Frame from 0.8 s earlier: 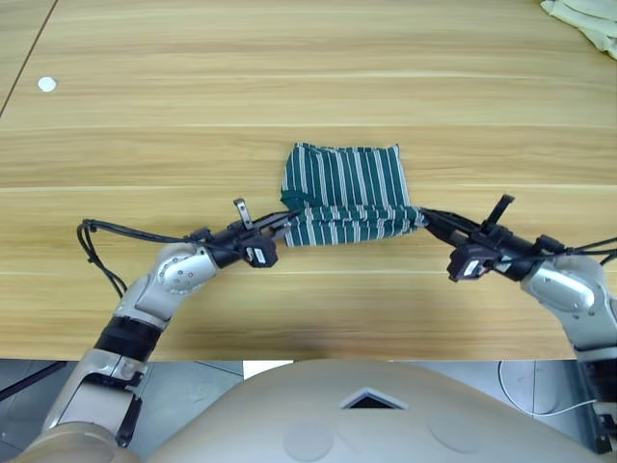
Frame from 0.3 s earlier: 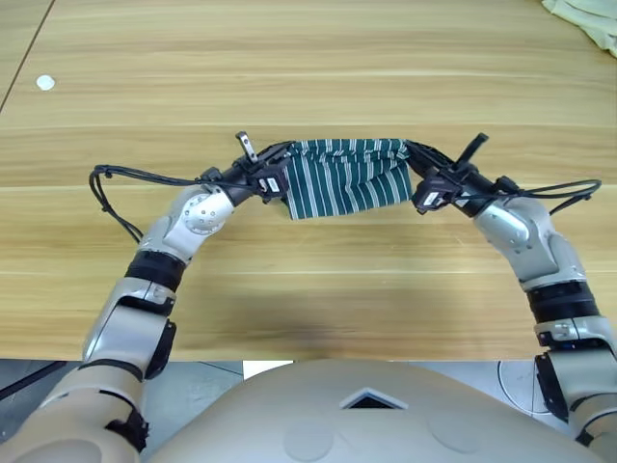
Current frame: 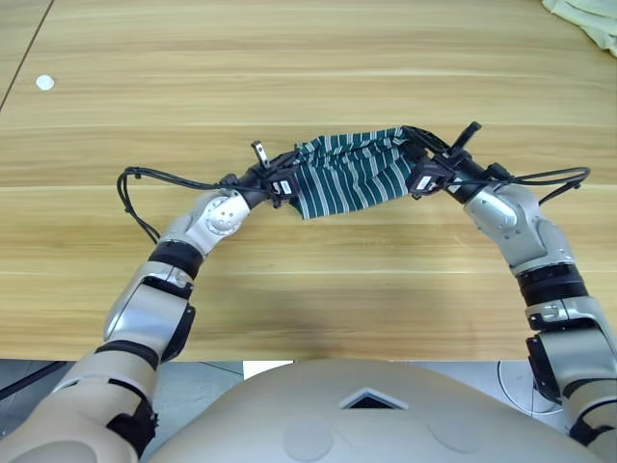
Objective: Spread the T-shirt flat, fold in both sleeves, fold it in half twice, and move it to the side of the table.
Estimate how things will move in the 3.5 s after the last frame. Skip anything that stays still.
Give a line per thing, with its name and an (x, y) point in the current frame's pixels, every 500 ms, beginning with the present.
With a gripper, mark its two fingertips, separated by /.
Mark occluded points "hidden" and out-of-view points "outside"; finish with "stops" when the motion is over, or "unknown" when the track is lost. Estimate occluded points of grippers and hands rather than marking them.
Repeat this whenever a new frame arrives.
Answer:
green striped T-shirt: (351, 173) (349, 167) (349, 167) (404, 142) (511, 176) (576, 196) stops
left gripper: (299, 150)/(300, 154) (283, 116)/(298, 138) (232, 85)/(253, 101) (134, 111)/(162, 116) (168, 119)/(198, 121) (194, 95)/(233, 95) (183, 113)/(223, 111) (179, 124)/(220, 122)
right gripper: (399, 131)/(402, 126) (382, 135)/(396, 100) (320, 150)/(336, 113) (431, 132)/(439, 128) (519, 72)/(550, 88) (441, 40)/(493, 35) (387, 105)/(425, 99) (392, 116)/(430, 110)

